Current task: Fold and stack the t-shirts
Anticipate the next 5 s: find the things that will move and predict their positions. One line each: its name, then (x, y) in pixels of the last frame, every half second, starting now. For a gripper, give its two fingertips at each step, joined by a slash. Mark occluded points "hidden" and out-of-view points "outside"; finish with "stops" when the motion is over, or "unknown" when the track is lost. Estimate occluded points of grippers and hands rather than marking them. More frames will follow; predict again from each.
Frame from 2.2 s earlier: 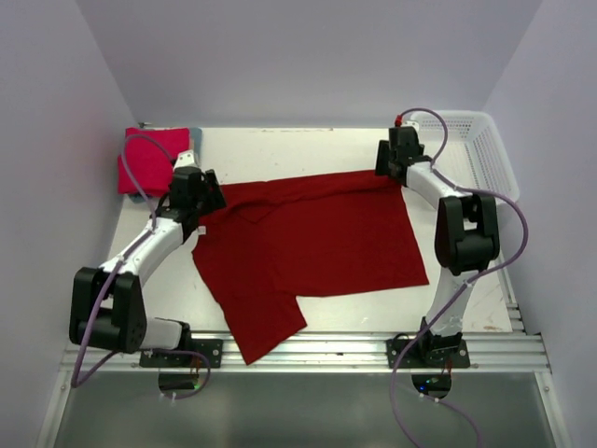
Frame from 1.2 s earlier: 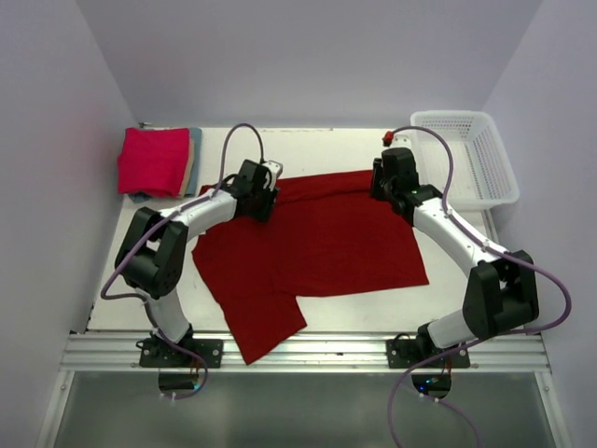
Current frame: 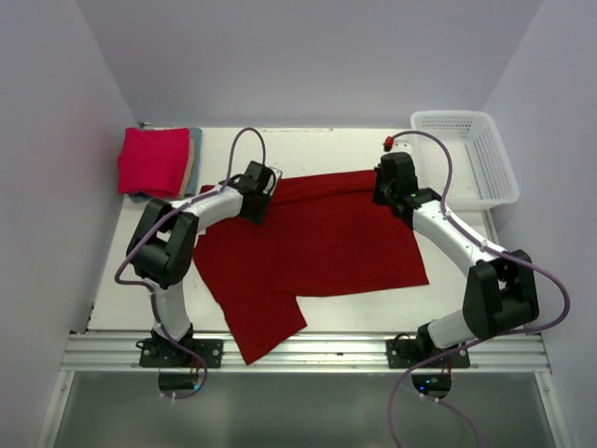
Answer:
robot's left gripper: (255, 219)/(255, 219) (260, 208)/(260, 208) (270, 229)/(273, 230) (238, 223)/(256, 225) (222, 219)/(229, 216) (216, 231)/(222, 228) (215, 230)/(221, 227) (211, 233)/(217, 231) (217, 231)/(220, 229) stops

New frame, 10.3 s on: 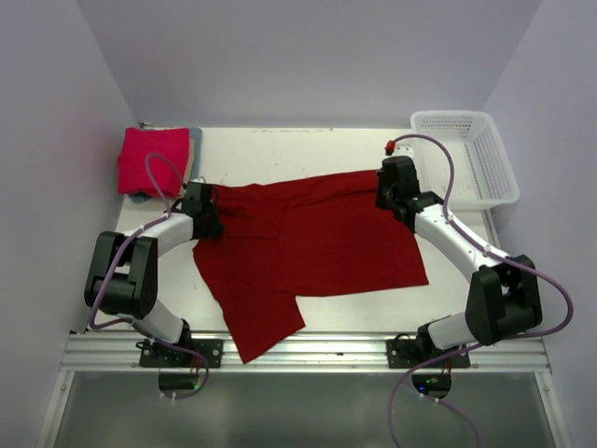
dark red t-shirt: (301, 250) (301, 250) (301, 250) (301, 250) (301, 250) (301, 250) (301, 250) (301, 250) (293, 246) (283, 233) (282, 232)
robot's left gripper: (215, 232)/(219, 230) (217, 232)/(217, 232) (215, 222)/(215, 222) (218, 232)/(218, 232) (224, 245)/(224, 245) (200, 244)/(225, 231) (236, 196)/(236, 196) (233, 207)/(233, 207) (227, 203)/(227, 203) (227, 180)/(227, 180) (228, 184)/(228, 184)
robot's right gripper: (382, 196)/(385, 196) (382, 196)/(385, 196) (382, 196)/(385, 196) (382, 196)/(385, 196) (382, 196)/(385, 196) (381, 196)/(386, 196) (375, 197)/(388, 198) (377, 195)/(391, 196) (382, 186)/(396, 188) (386, 179)/(392, 180) (381, 190)/(390, 192)

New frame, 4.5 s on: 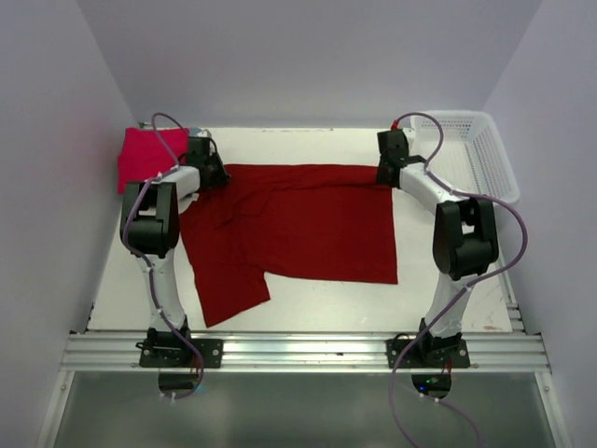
robot's right gripper: (385, 179)/(392, 180) (381, 190)/(389, 192) (383, 186)/(389, 188) (384, 185)/(391, 187) (385, 178)/(386, 179) (390, 183)/(390, 183) (400, 176)/(400, 176) (401, 176)/(415, 179) (402, 170)/(405, 170) (382, 189)/(382, 189) (380, 188)/(380, 188)

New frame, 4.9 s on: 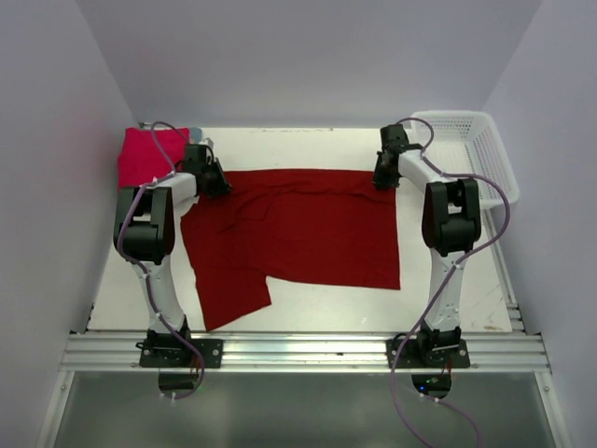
dark red t-shirt: (285, 237) (290, 231) (296, 226) stops
robot's left gripper: (231, 190)/(231, 190) (232, 189)/(232, 189) (238, 179)/(238, 179) (232, 165)/(233, 164) (228, 183)/(230, 182) (231, 195)/(232, 194) stops
robot's right gripper: (379, 188)/(379, 188) (385, 180)/(385, 180) (391, 176)/(391, 176) (397, 145)/(401, 147) (305, 188)/(319, 188) (275, 195)/(285, 195) (266, 202)/(274, 202) (271, 207)/(278, 206) (274, 207)/(277, 207) (277, 208)/(278, 208) (280, 202)/(280, 202)

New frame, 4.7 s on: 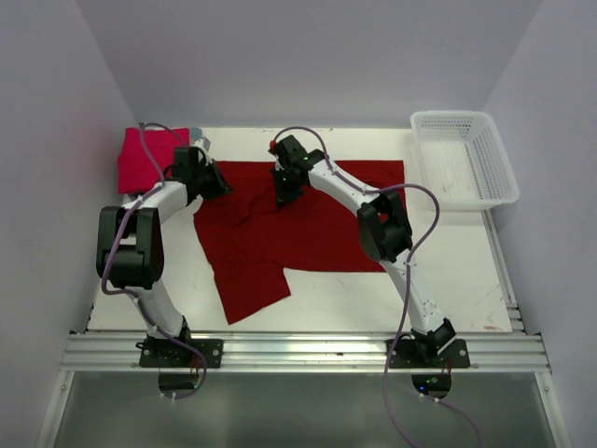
robot's left gripper: (231, 191)/(232, 190) (231, 191)/(231, 190) (231, 191)/(231, 190) (227, 199)/(234, 197) (246, 274)/(265, 273) (237, 306)/(259, 309) (225, 314)/(246, 316) (224, 318)/(243, 321) (235, 319)/(235, 319) (250, 288)/(250, 288) (247, 287)/(247, 287)
robot's right gripper: (279, 205)/(279, 205) (283, 202)/(284, 202) (279, 204)/(295, 200) (315, 199)/(341, 193) (376, 225)/(409, 224) (386, 239)/(418, 240) (386, 241)/(418, 242) (389, 240)/(418, 242) (395, 240)/(416, 241) (398, 262)/(427, 271) (402, 255)/(418, 267)

